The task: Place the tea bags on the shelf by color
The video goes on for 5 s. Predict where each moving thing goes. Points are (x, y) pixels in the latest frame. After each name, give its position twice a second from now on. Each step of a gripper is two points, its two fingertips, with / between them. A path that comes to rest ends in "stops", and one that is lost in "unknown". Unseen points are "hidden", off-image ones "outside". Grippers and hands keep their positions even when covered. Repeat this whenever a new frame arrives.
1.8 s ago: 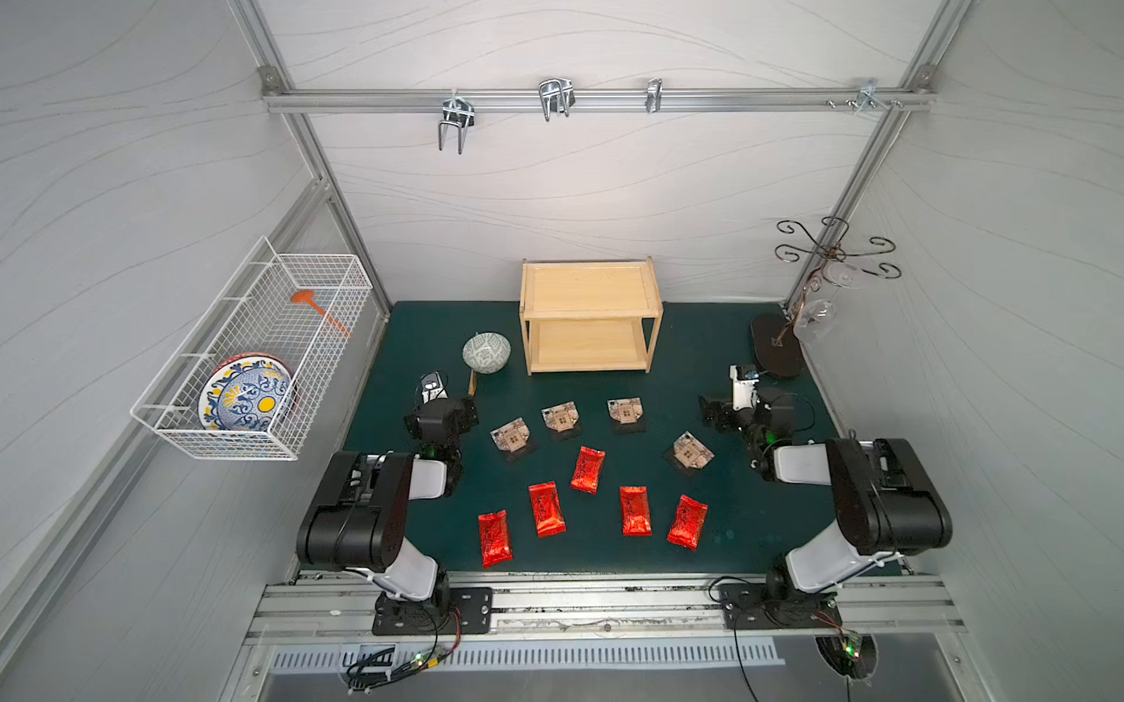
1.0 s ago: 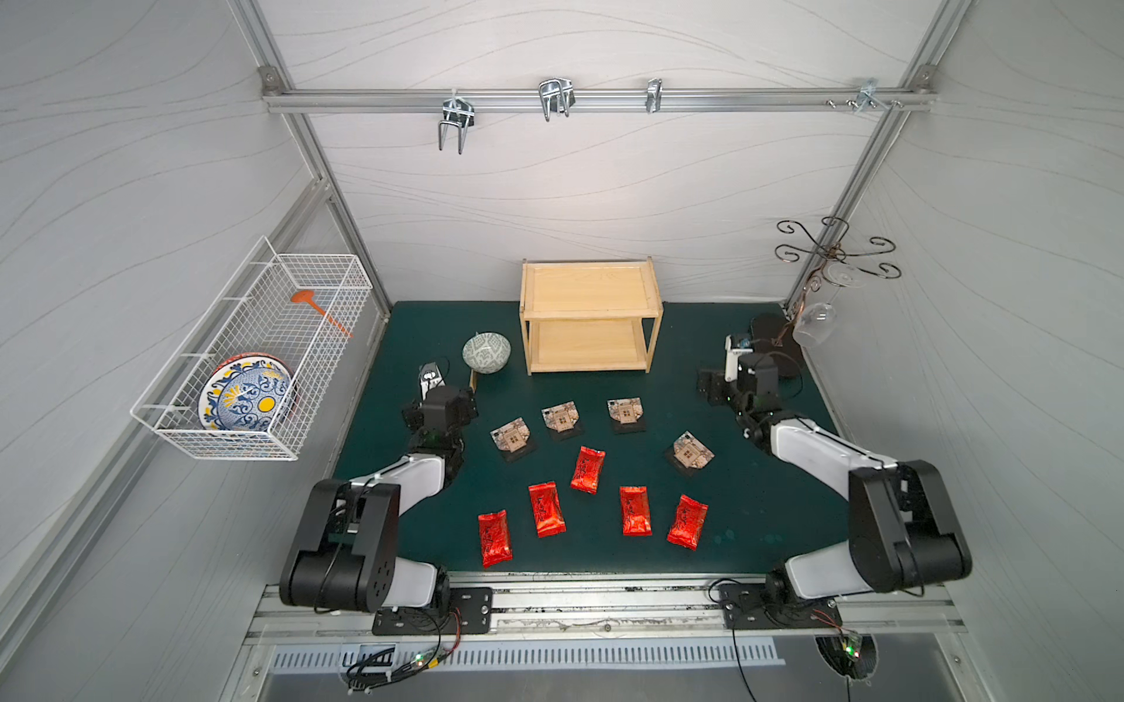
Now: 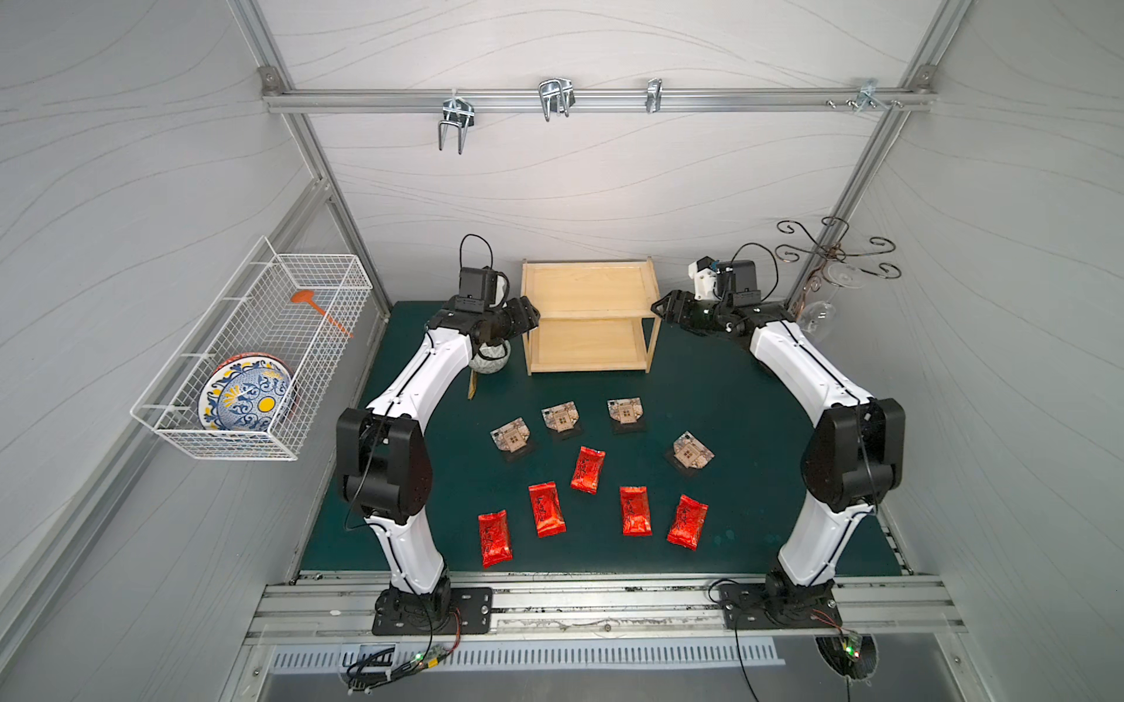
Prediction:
left gripper: (532, 305)/(537, 321) (539, 305)/(543, 318) (557, 309)/(560, 321) (551, 307)/(553, 323) (533, 284)/(536, 298) (551, 293)/(553, 304) (559, 305)/(559, 316) (550, 317)/(551, 331) (558, 346)/(559, 364) (606, 400)/(603, 417) (620, 403)/(616, 416)
right gripper: (652, 305)/(662, 319) (646, 295)/(655, 307) (646, 300)/(655, 311) (652, 300)/(660, 314) (645, 294)/(654, 306) (648, 297)/(657, 307) (657, 307)/(664, 318) (673, 328)/(679, 342) (679, 360)/(685, 376) (657, 402)/(664, 416) (654, 403)/(661, 417)

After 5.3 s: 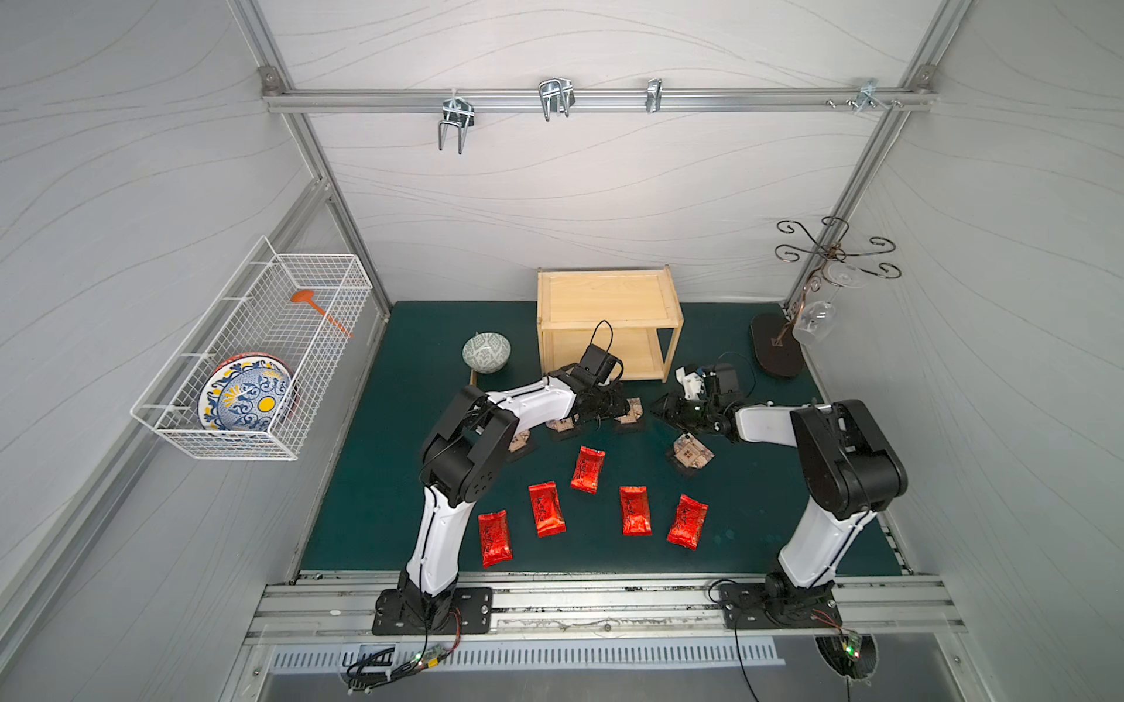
beige and black tea bag: (627, 416) (628, 414) (629, 413) (630, 408) (634, 396) (617, 357) (581, 310) (562, 299) stops
left gripper: (629, 405)/(623, 416) (629, 410)/(623, 420) (629, 411)/(623, 421) (627, 402)/(622, 414) (603, 386)/(600, 402) (558, 382)/(555, 400) (536, 384)/(533, 402) stops
right gripper: (652, 404)/(659, 418) (649, 407)/(657, 421) (641, 410)/(650, 421) (643, 402)/(647, 411) (649, 392)/(653, 399) (634, 354)/(637, 360) (595, 306)/(598, 312) (575, 294)/(578, 300) stops

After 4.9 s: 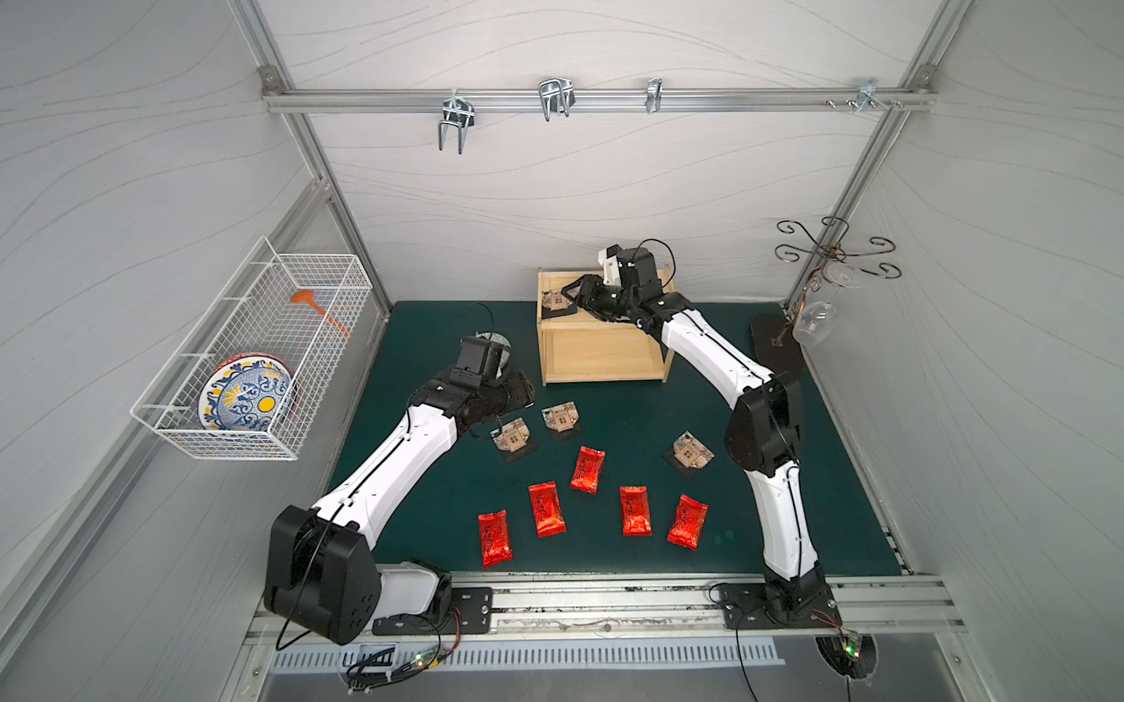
beige and black tea bag: (562, 421) (562, 421) (562, 421) (562, 421) (563, 421) (564, 420) (565, 421) (584, 411) (607, 342) (620, 292) (602, 304)
left gripper: (532, 384)/(530, 402) (536, 388)/(534, 405) (546, 395)/(541, 412) (559, 401)/(551, 414) (563, 403)/(553, 415) (564, 405)/(553, 417) (562, 404)/(552, 416) (545, 374)/(540, 389) stops
right gripper: (562, 290)/(571, 304) (583, 300)/(592, 314) (583, 384)/(591, 398) (586, 406)/(593, 420) (583, 411)/(590, 424) (577, 412)/(584, 423) (579, 414)/(583, 422) (598, 407)/(601, 413) (620, 336)/(623, 343) (629, 285)/(632, 291) (611, 295)/(615, 300)

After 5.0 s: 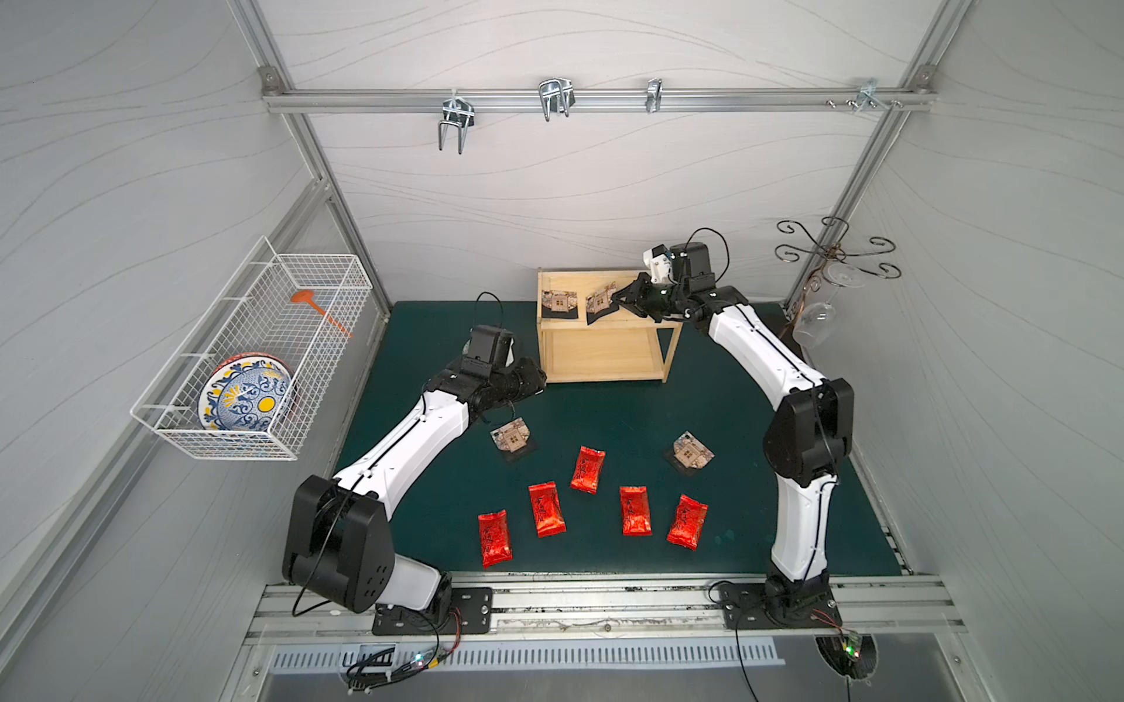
left gripper: (544, 374)/(541, 390) (544, 374)/(540, 390) (541, 374)/(538, 390) (539, 374)/(536, 390) (530, 376)/(526, 393) (520, 393)/(514, 409) (510, 411)/(502, 425) (507, 418)/(498, 432) (509, 419)/(500, 433) (505, 416)/(497, 431) (499, 409)/(490, 427)
right gripper: (611, 295)/(615, 300) (609, 296)/(613, 302) (606, 294)/(613, 303) (604, 293)/(613, 305) (595, 301)/(605, 315) (567, 352)/(575, 366) (538, 403)/(546, 417) (526, 425)/(533, 438) (525, 428)/(532, 439) (527, 431)/(532, 440) (530, 437)/(532, 442)

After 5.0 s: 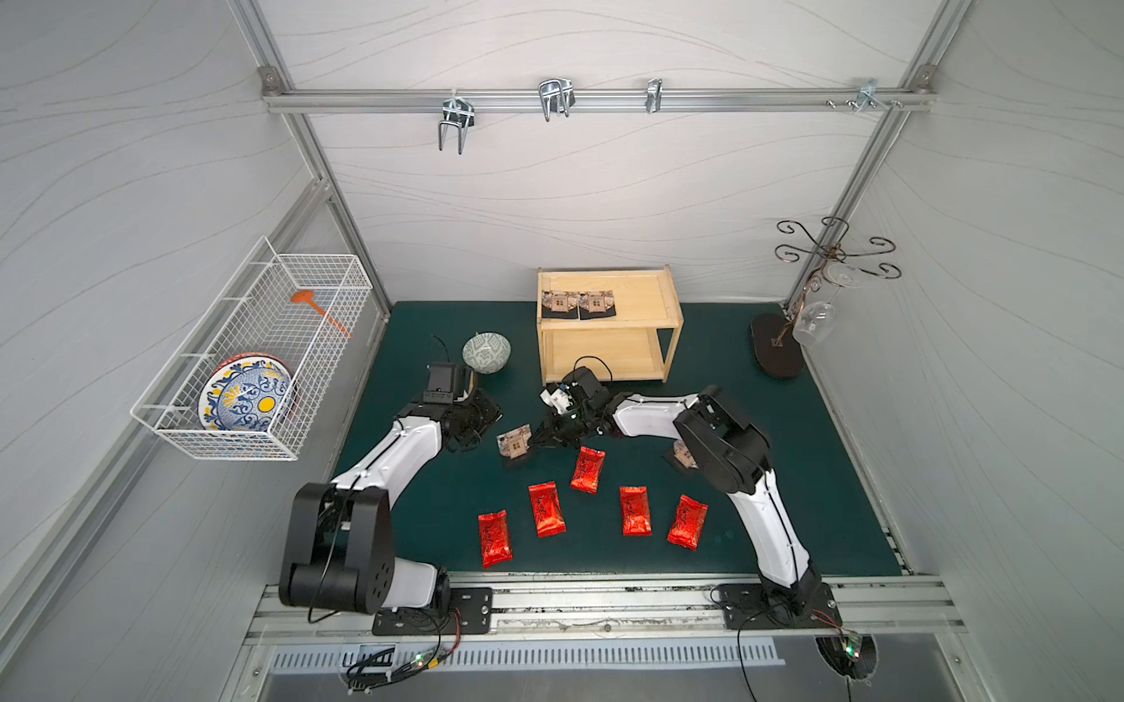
beige and black tea bag: (516, 446) (565, 367) (639, 276) (632, 289) (630, 292) (629, 294) stops
left gripper: (499, 409)/(490, 426) (485, 379)/(481, 397) (529, 365)/(527, 381) (532, 363)/(530, 379) (534, 363)/(530, 379) (534, 363)/(531, 379) (535, 363)/(532, 379) (536, 363)/(532, 379) (577, 391)/(572, 408) (594, 403)/(590, 420) (595, 405)/(592, 421)
right gripper: (530, 437)/(532, 442) (580, 363)/(583, 370) (652, 272)/(655, 277) (642, 283)/(646, 289) (641, 286)/(645, 292) (641, 287)/(646, 294) (642, 285)/(652, 296) (645, 286)/(659, 300) (673, 391)/(686, 405) (687, 436)/(698, 450) (690, 440)/(700, 454)

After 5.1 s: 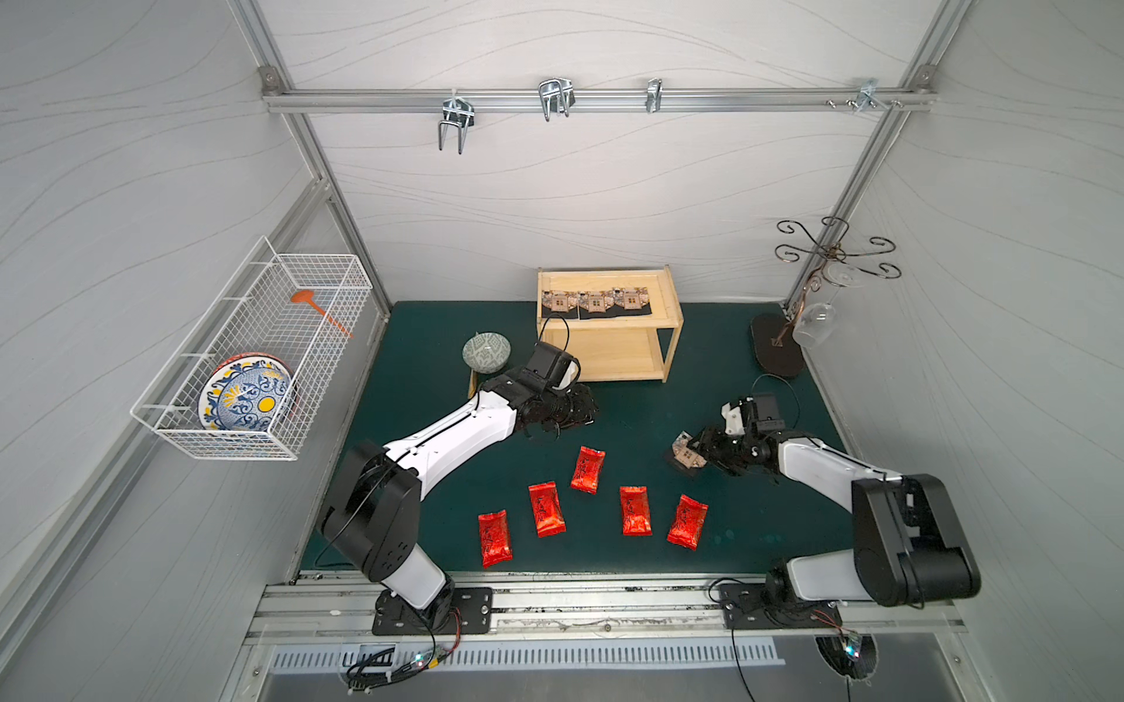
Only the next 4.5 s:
beige and black tea bag: (687, 455) (674, 452) (670, 449) (672, 449) (673, 447) (673, 439) (664, 413) (647, 394) (640, 389) (645, 368)
left gripper: (595, 405)/(592, 421) (624, 416)/(618, 432) (655, 429)/(647, 442) (670, 442)/(661, 452) (667, 444)/(659, 455) (658, 427)/(650, 440) (639, 387)/(629, 404) (636, 375)/(623, 388) (632, 376)/(625, 383) (632, 357)/(628, 362)
right gripper: (690, 441)/(701, 455) (676, 432)/(686, 446) (682, 425)/(695, 443) (690, 432)/(705, 451) (681, 436)/(691, 451) (677, 431)/(683, 441) (673, 408)/(676, 414) (654, 387)/(658, 393) (647, 379)/(655, 393) (657, 373)/(663, 394)

